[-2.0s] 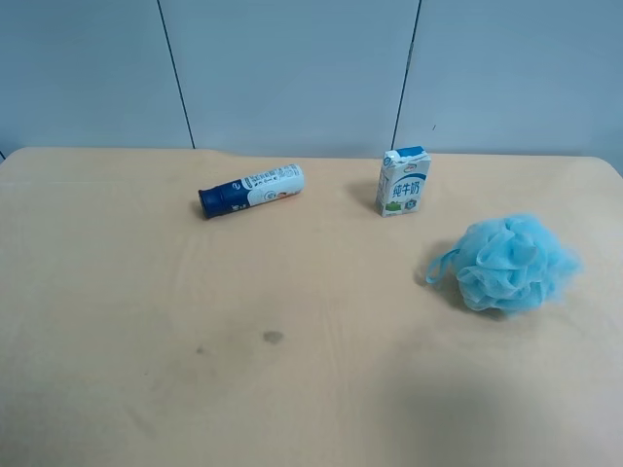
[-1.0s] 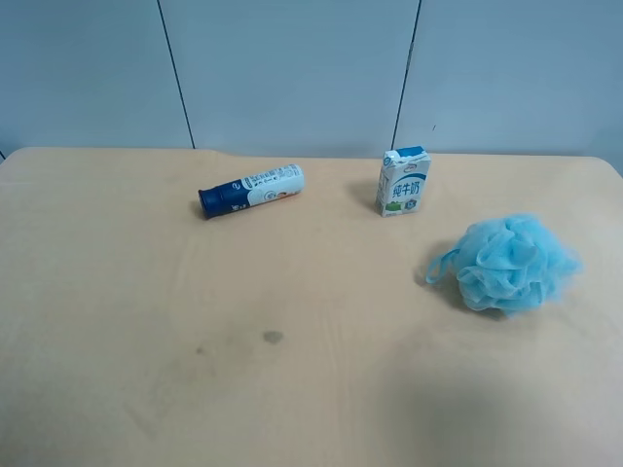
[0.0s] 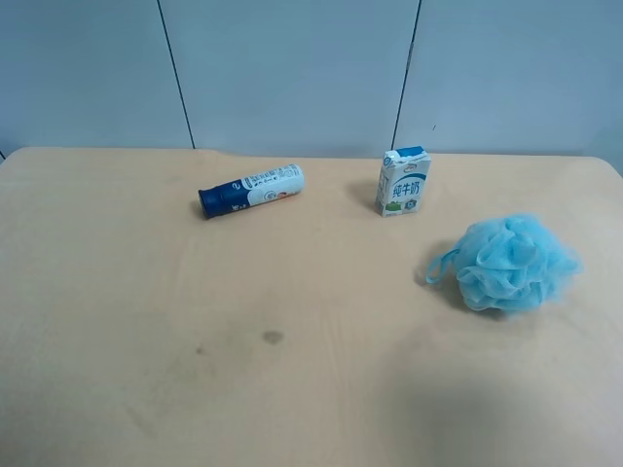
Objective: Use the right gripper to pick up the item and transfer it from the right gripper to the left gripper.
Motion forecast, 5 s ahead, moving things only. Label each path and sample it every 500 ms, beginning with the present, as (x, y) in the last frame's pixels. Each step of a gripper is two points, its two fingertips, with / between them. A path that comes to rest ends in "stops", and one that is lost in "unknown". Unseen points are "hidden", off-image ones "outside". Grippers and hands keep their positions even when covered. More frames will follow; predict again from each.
blue mesh bath sponge: (514, 264) (514, 264) (514, 264) (514, 264) (514, 264) (514, 264) (513, 266) (511, 269) (510, 265) (508, 239) (507, 213)
right gripper: outside outside outside outside outside (530, 211)/(602, 214) (519, 221)/(587, 225) (506, 234)/(569, 239) (497, 237)/(552, 243) (506, 210)/(539, 216) (514, 184)/(526, 188)

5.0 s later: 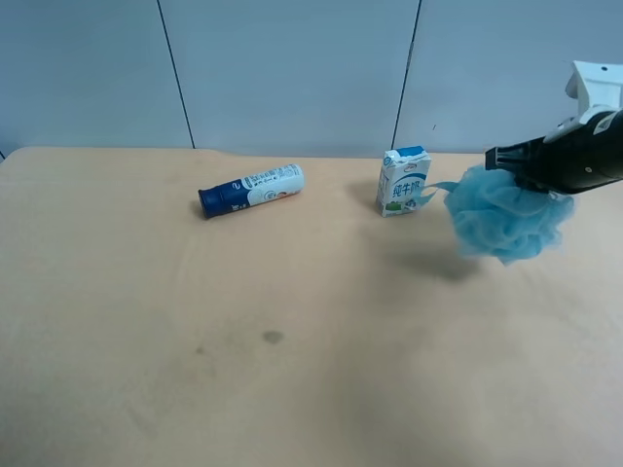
blue mesh bath sponge: (507, 213) (465, 166) (420, 116) (367, 70) (340, 61) (330, 57) (336, 53) (336, 49) (334, 51) (330, 59) (327, 67)
left gripper: outside outside (60, 176)/(58, 170) (140, 113)/(137, 107) (242, 99)/(238, 93) (310, 65)/(289, 61) (339, 69)/(294, 57) (336, 78)/(297, 64) (325, 67)/(301, 60) (319, 67)/(302, 61) (314, 66)/(304, 62)
right gripper: (514, 184)/(526, 188) (477, 137)/(488, 141) (436, 83)/(448, 88) (386, 32)/(397, 38) (363, 19)/(375, 26) (350, 13)/(362, 20) (346, 7)/(358, 13) (348, 2)/(360, 8) (348, 1)/(360, 6) outside outside

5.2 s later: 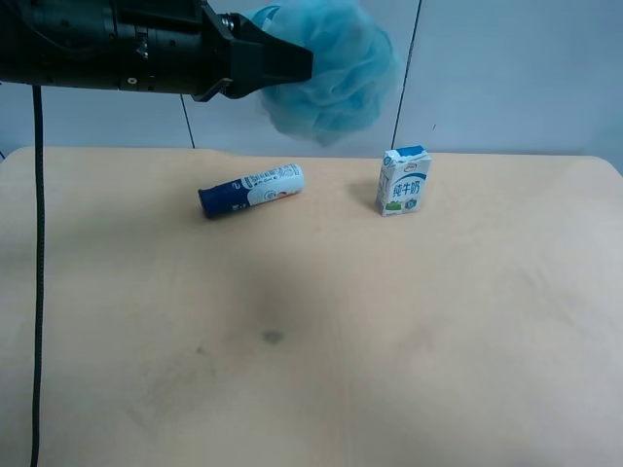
blue mesh bath sponge: (326, 70) (308, 92) (266, 106) (235, 139) (221, 182) (192, 215) (192, 227) (192, 229) (187, 228) stops
left gripper: (311, 66)/(305, 62) (297, 65)/(291, 62) (261, 79)/(255, 74) (238, 115)/(233, 109) (232, 158)/(227, 152) (193, 179)/(189, 175) (193, 200)/(189, 195) (196, 206)/(185, 195) (205, 209)/(172, 190) (197, 168)/(153, 153) (162, 108)/(108, 104)

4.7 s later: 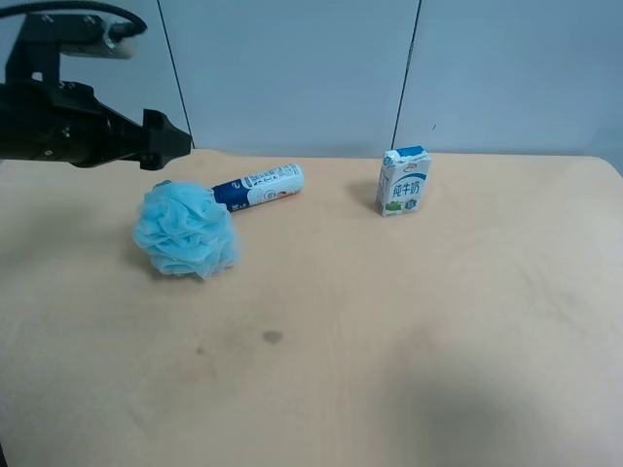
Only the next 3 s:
left gripper: (190, 145)/(146, 134) (146, 94)/(87, 91) (93, 199)/(23, 127) outside outside outside outside

